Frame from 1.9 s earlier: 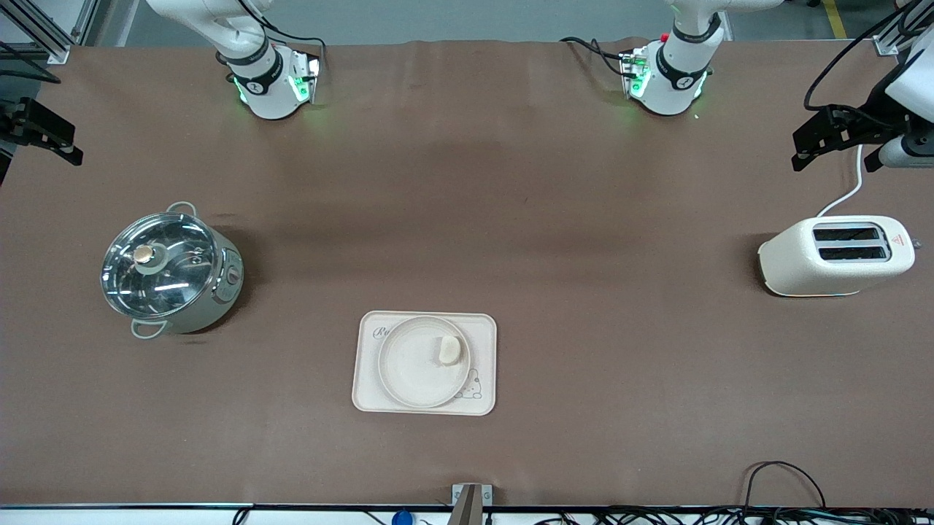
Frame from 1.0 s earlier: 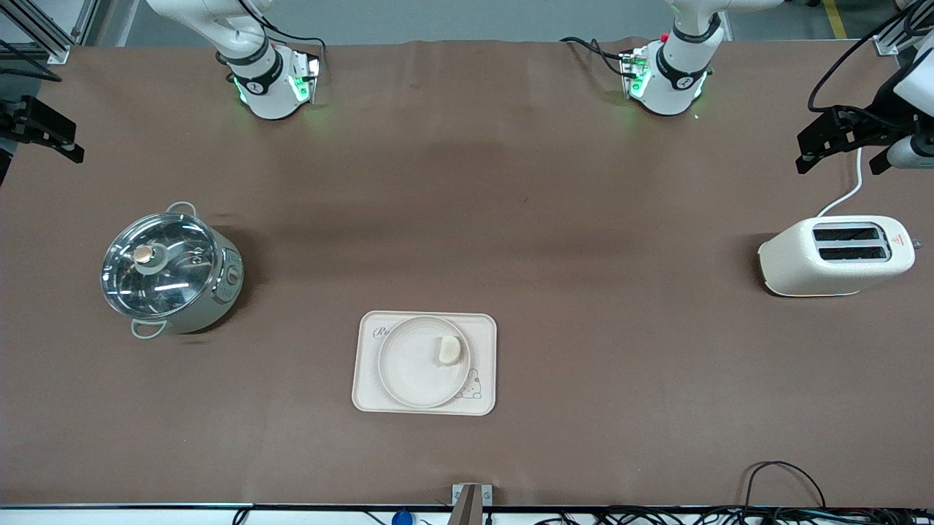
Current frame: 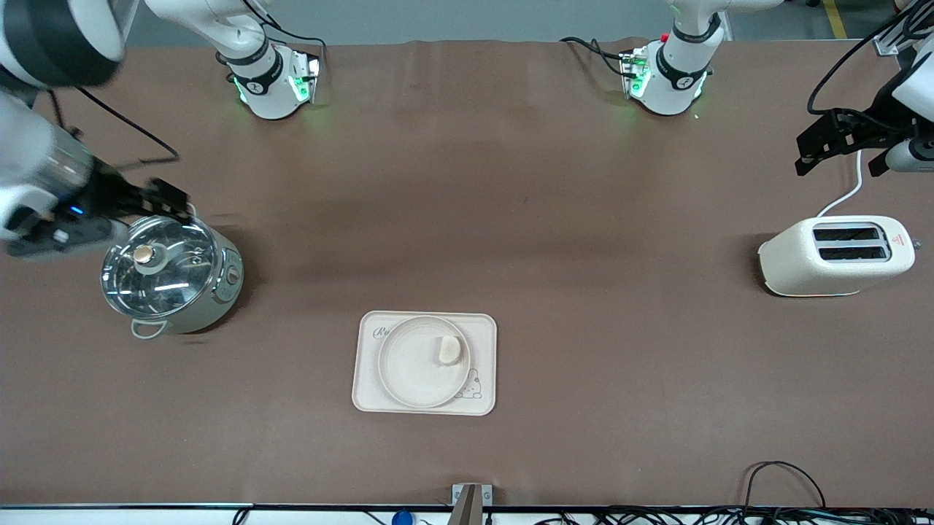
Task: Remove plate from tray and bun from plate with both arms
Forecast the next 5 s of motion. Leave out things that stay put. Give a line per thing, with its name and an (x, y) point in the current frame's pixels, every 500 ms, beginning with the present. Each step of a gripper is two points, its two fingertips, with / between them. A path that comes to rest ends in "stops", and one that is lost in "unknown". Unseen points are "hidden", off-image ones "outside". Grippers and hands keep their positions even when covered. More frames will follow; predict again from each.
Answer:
round cream plate: (423, 362) (423, 362) (423, 362) (423, 362) (424, 361) (442, 350) (434, 321) (404, 268) (420, 248) (423, 257) (423, 257)
small pale bun: (450, 349) (450, 349) (450, 349) (450, 349) (450, 348) (465, 333) (453, 299) (421, 248) (436, 229) stops
robot's left gripper: (801, 170)/(870, 171) (801, 171)/(870, 172) (803, 173)/(871, 173) (800, 174)/(867, 174) (799, 174)/(867, 175) (798, 175)/(866, 175) (796, 175)/(864, 176) (792, 174)/(859, 176) (789, 176)/(856, 177) (787, 177)/(854, 179) (776, 182)/(842, 185)
robot's right gripper: (128, 231)/(184, 219) (275, 307)/(318, 299) (356, 330)/(392, 326) (367, 346)/(399, 344) (384, 351)/(395, 351) (400, 349)/(402, 349) (389, 322)/(392, 322) (361, 275)/(364, 275) (380, 255)/(382, 254) (376, 268)/(396, 263) (322, 281)/(353, 276)

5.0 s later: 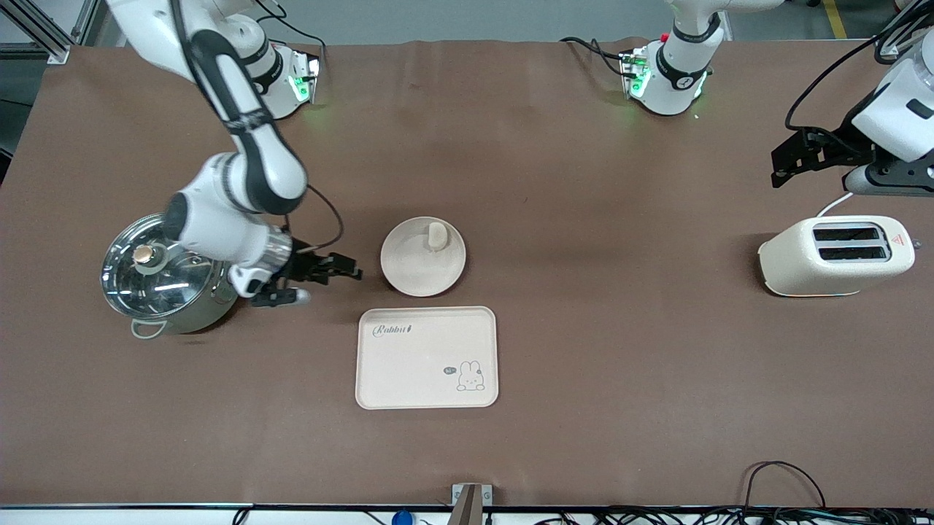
small pale bun: (436, 235) (436, 235) (436, 235) (436, 235) (436, 235) hidden hidden hidden hidden hidden (639, 354)
robot's left gripper: (777, 182)/(843, 185) (755, 190)/(819, 195) (651, 219)/(710, 223) (535, 225)/(587, 227) (453, 225)/(496, 225) (420, 224)/(452, 224) (424, 230)/(445, 231) (433, 233)/(439, 233) (442, 248)/(448, 248) (569, 308)/(577, 307) (635, 348)/(642, 346)
robot's right gripper: (329, 280)/(360, 276) (197, 266)/(229, 259) (43, 212)/(90, 201) outside/(31, 164) outside/(61, 168) outside/(58, 168) outside/(55, 168) outside/(56, 168) outside/(61, 168) stops

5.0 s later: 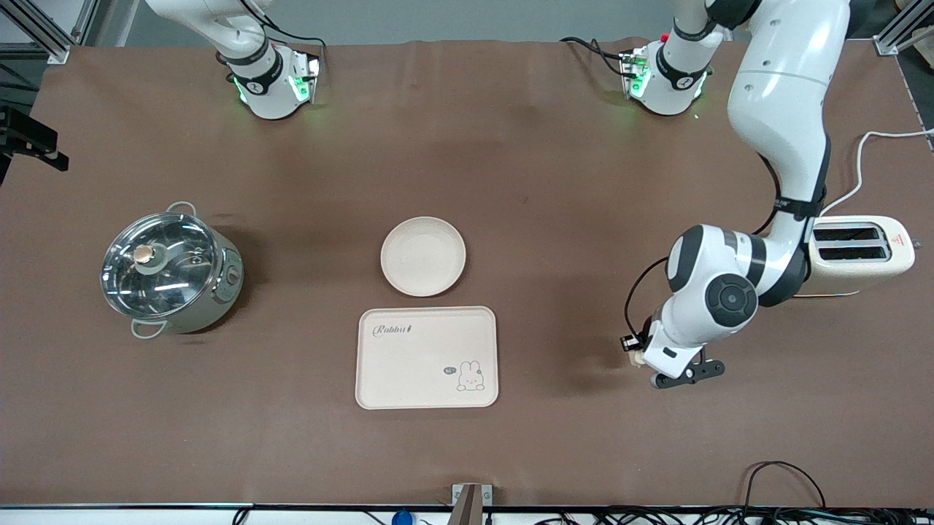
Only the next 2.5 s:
robot's left gripper: (635, 347)/(642, 345) (627, 350)/(640, 347) (634, 358)/(675, 350) (695, 329)/(749, 318) (782, 243)/(849, 239) (784, 185)/(850, 185)

